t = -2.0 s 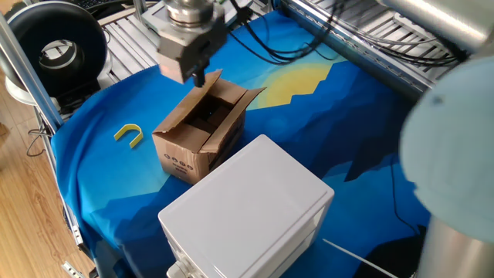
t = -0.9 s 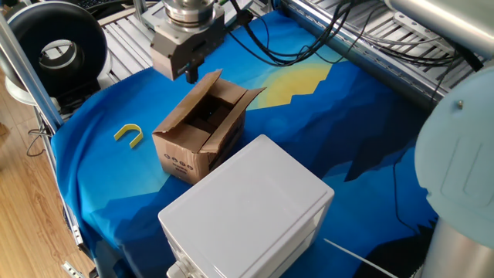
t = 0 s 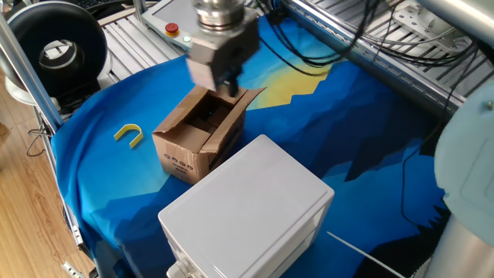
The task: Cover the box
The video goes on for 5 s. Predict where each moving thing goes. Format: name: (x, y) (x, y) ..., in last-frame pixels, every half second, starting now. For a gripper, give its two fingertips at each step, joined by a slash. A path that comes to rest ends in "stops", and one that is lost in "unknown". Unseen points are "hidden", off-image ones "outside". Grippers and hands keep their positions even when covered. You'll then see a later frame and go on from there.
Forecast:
brown cardboard box: (201, 130) (201, 130) (201, 130) (201, 130) (201, 130) (201, 130) (201, 130) (200, 130) (198, 130) (193, 129) (185, 125)
gripper: (233, 94)/(235, 92) (261, 110)/(263, 108) (258, 120)/(260, 118) (254, 121)/(256, 119) (250, 115)/(252, 113) (246, 110)/(248, 108) (252, 108)/(254, 106) (250, 110)/(252, 108) (249, 111)/(251, 109) (243, 111)/(245, 109) (223, 109)/(225, 107)

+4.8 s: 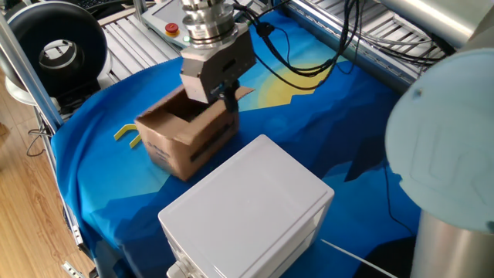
brown cardboard box: (189, 127) (178, 123) (172, 120) stops
gripper: (235, 110)/(237, 108) (209, 106)/(212, 105) (194, 103)/(197, 102) (182, 102)/(185, 101) (168, 91)/(171, 89) (165, 84)/(168, 82) (195, 93)/(198, 91) (210, 104)/(213, 102) (206, 113)/(209, 111) (204, 111)/(207, 110) (198, 105)/(200, 103)

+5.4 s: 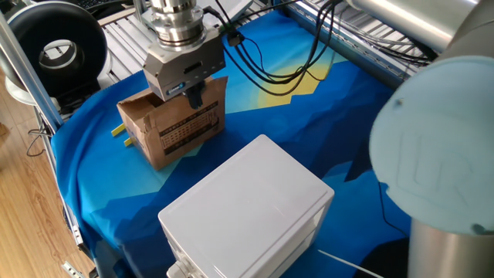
gripper: (197, 106)/(200, 104) (205, 107)/(207, 105) (203, 107)/(205, 106) (201, 108)/(204, 106) (200, 108)/(202, 106) (200, 109)/(202, 107) (202, 111)/(205, 109) (204, 107)/(207, 105) (195, 95)/(198, 94) (178, 86)/(181, 85) (175, 91)/(178, 90)

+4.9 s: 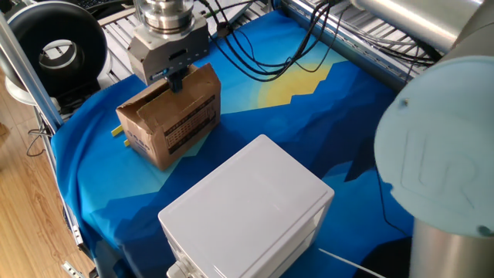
gripper: (175, 89)/(178, 88) (174, 96)/(177, 94) (176, 100)/(178, 99) (177, 103)/(179, 101) (177, 101)/(180, 99) (180, 96)/(183, 95) (180, 92)/(183, 90) (173, 82)/(175, 81) (167, 73)/(169, 72) (168, 77)/(171, 76) (172, 81)/(174, 80)

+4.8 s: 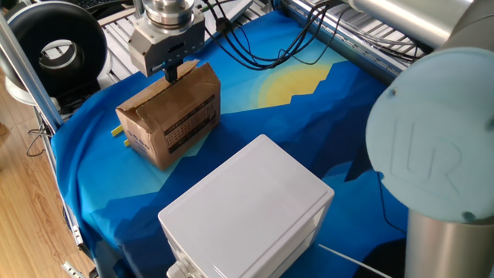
gripper: (170, 79)/(172, 78) (173, 84)/(175, 82) (177, 89)/(179, 87) (178, 90)/(180, 89) (176, 88)/(179, 86) (176, 82)/(179, 80) (180, 76)/(183, 75) (183, 80)/(186, 78) (175, 83)/(178, 82) (174, 87)/(177, 85) (174, 89)/(176, 88)

